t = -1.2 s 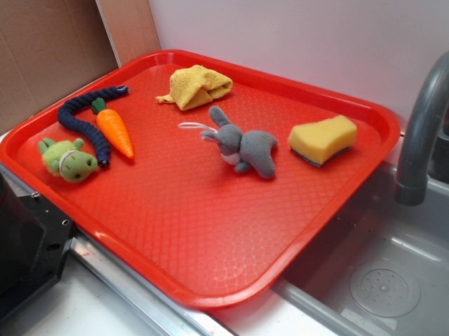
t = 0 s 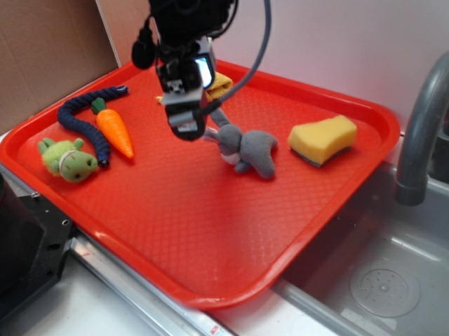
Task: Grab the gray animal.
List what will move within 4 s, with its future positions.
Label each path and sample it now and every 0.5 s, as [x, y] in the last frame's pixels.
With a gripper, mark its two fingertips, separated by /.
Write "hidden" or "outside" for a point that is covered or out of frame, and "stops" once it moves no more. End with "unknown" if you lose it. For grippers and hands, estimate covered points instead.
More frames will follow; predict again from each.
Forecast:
gray plush rabbit: [243, 147] [242, 148] [242, 149] [244, 149] [242, 150] [241, 150] [238, 152] [235, 153] [226, 160]
black robot gripper: [190, 135]/[203, 85] [228, 144]/[239, 102] [247, 121]/[256, 85] [244, 81]/[257, 41] [214, 142]/[235, 99] [200, 176]/[224, 132] [204, 181]/[226, 138] [209, 187]/[228, 145] [206, 195]/[220, 158]

